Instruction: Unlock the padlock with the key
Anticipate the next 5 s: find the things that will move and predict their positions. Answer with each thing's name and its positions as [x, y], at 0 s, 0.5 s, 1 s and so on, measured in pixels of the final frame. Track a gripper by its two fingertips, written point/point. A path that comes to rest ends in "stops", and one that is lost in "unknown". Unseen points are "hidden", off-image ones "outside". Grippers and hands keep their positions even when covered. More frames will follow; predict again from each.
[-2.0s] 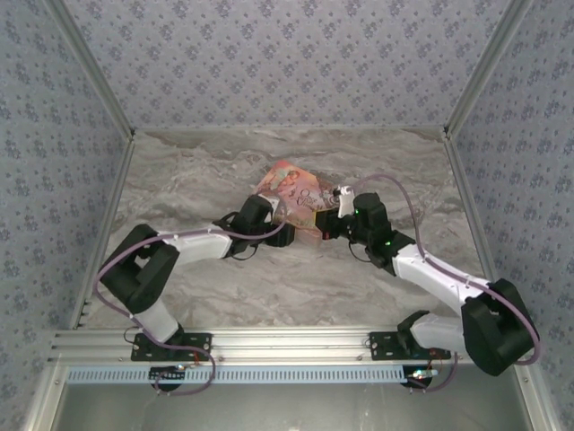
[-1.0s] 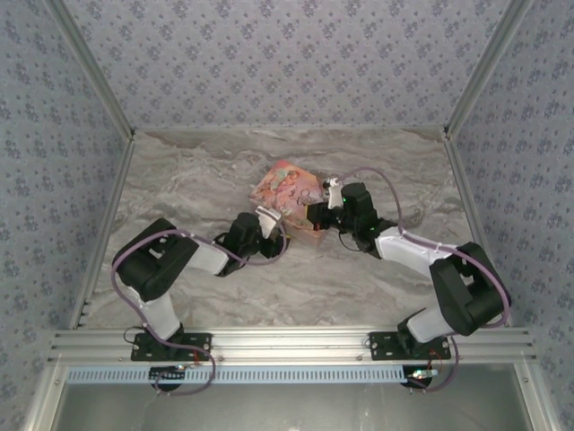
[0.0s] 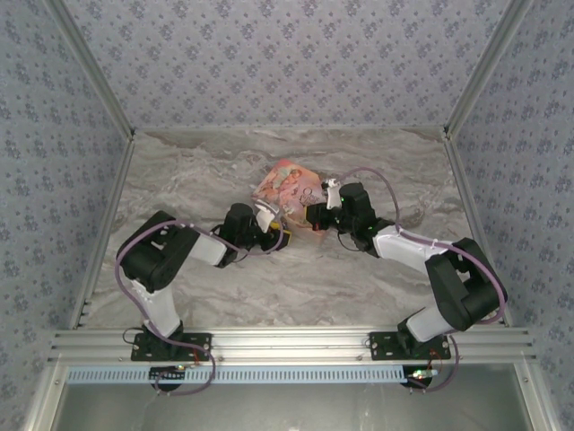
pink storybook box: [294, 199] [294, 199] [294, 200] [301, 196] [306, 193] stops
robot's left gripper: [283, 227]/[291, 234] [284, 230]/[289, 234] [283, 233]/[286, 235] [289, 228]/[293, 228] [295, 220]/[299, 219] [298, 220]/[301, 218] stops
robot's right gripper: [305, 210]/[306, 210] [305, 210]/[306, 210] [306, 206]/[306, 206] [315, 229]/[315, 228] [315, 238]/[315, 238] [313, 235]/[313, 234] [311, 232]/[311, 232] [312, 227]/[312, 227] stops

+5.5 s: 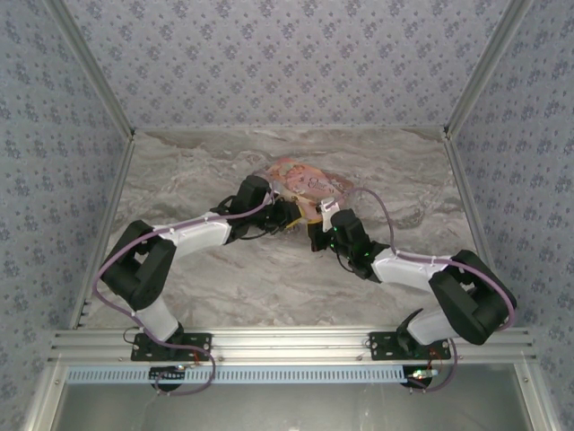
robot's left gripper: [299, 218]/[302, 216] [299, 219]/[302, 216] [299, 219]/[302, 216] [298, 215]/[301, 212] [298, 212]/[301, 210] [297, 209]/[299, 206] [292, 219]/[301, 211] [277, 224]/[287, 214] [276, 232]/[282, 224] [285, 230]/[288, 223] [288, 225]/[288, 224]
robot's right gripper: [310, 224]/[310, 224] [309, 224]/[310, 224] [308, 224]/[308, 224] [305, 221]/[305, 220] [302, 215]/[302, 215] [300, 212]/[300, 212] [302, 221]/[302, 221] [299, 234]/[300, 234] [295, 235]/[295, 235] stops

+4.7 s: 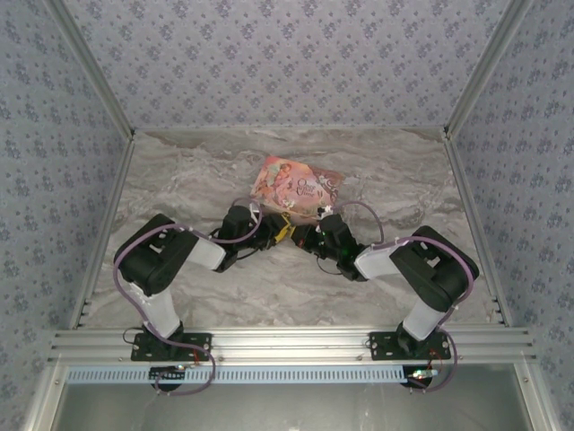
robot's left gripper: [287, 229]/[289, 223] [288, 225]/[288, 224] [286, 224]/[286, 224] [288, 223]/[288, 223] [290, 217]/[290, 217] [291, 216]/[291, 216] [291, 217]/[291, 217] [289, 217]/[289, 217] [287, 217]/[287, 217] [286, 217]/[286, 217] [285, 217]/[289, 207]
robot's right gripper: [292, 232]/[292, 232] [290, 233]/[294, 235] [288, 245]/[310, 238] [292, 254]/[313, 228] [290, 238]/[300, 223] [296, 228]/[304, 218] [294, 222]/[297, 219] [294, 221]/[295, 221] stops

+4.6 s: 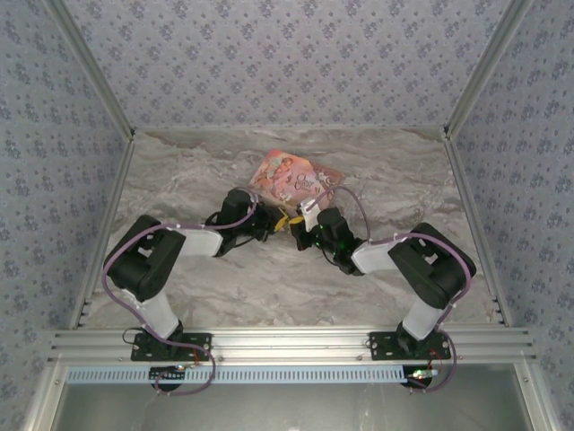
pink storybook box: [295, 184] [296, 184] [297, 185] [299, 186] [300, 188] [302, 188] stops
robot's left gripper: [285, 219]/[286, 217] [283, 217]/[287, 206] [262, 206]/[268, 191] [254, 191]/[259, 174] [244, 187]/[252, 171] [250, 186]/[261, 174] [263, 195]/[271, 186] [266, 199]/[274, 192] stops
robot's right gripper: [291, 222]/[292, 222] [295, 224]/[295, 224] [295, 225]/[296, 225] [297, 230]/[298, 231] [300, 228]/[308, 231] [313, 229]/[328, 234] [313, 224]/[331, 229] [307, 222]/[323, 225] [302, 218]/[315, 220] [299, 217]/[311, 219] [299, 215]/[308, 216]

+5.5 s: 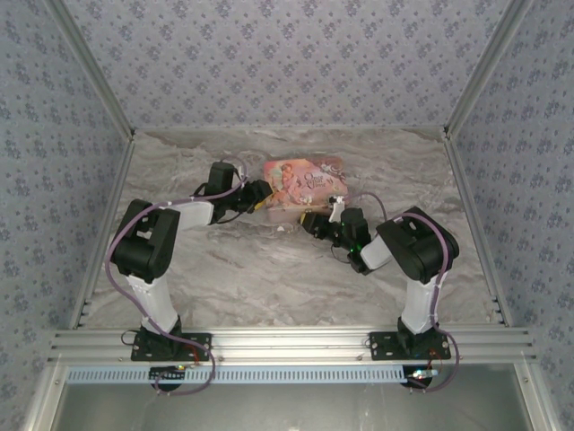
pink storybook box: [305, 189] [306, 189] [305, 189] [305, 189] [304, 188] [302, 186] [299, 186] [296, 186] [294, 187] [291, 189] [289, 190]
small blue padlock with key: hidden [302, 224] [306, 225] [309, 225] [313, 222] [317, 219] [319, 217] [318, 215] [316, 214] [314, 212] [312, 210]
robot's left gripper: [266, 200]/[273, 193] [266, 200]/[273, 192] [266, 200]/[273, 193] [266, 202]/[273, 195] [267, 202]/[274, 195] [267, 204]/[274, 197] [267, 204]/[274, 197] [265, 206]/[272, 198] [265, 213]/[274, 205] [267, 219]/[277, 211] [268, 222]/[278, 213]
robot's right gripper: [302, 216]/[307, 217] [306, 218]/[306, 218] [308, 218]/[308, 218] [313, 217]/[314, 217] [317, 213]/[317, 213] [320, 210]/[321, 210] [321, 207]/[321, 207] [318, 208]/[319, 208] [321, 206]/[321, 206] [323, 201]/[323, 201] [326, 194]/[326, 195]

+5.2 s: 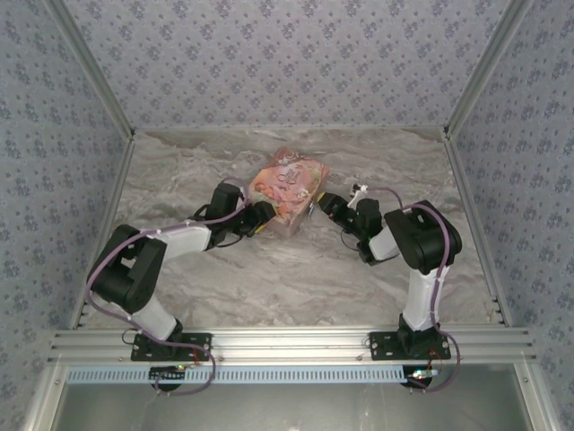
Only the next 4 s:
small blue padlock with key: [311, 209] [309, 215] [307, 215] [305, 214] [303, 215] stops
robot's left gripper: [265, 223]/[275, 214] [259, 223]/[268, 213] [257, 223]/[266, 213] [256, 222]/[265, 213] [254, 222]/[263, 212] stops
robot's right gripper: [320, 195]/[326, 200] [303, 199]/[313, 203] [299, 198]/[310, 200] [297, 199]/[307, 200] [295, 204]/[304, 205] [297, 213]/[305, 214] [298, 210]/[307, 211] [295, 205]/[304, 206] [293, 206]/[301, 207]

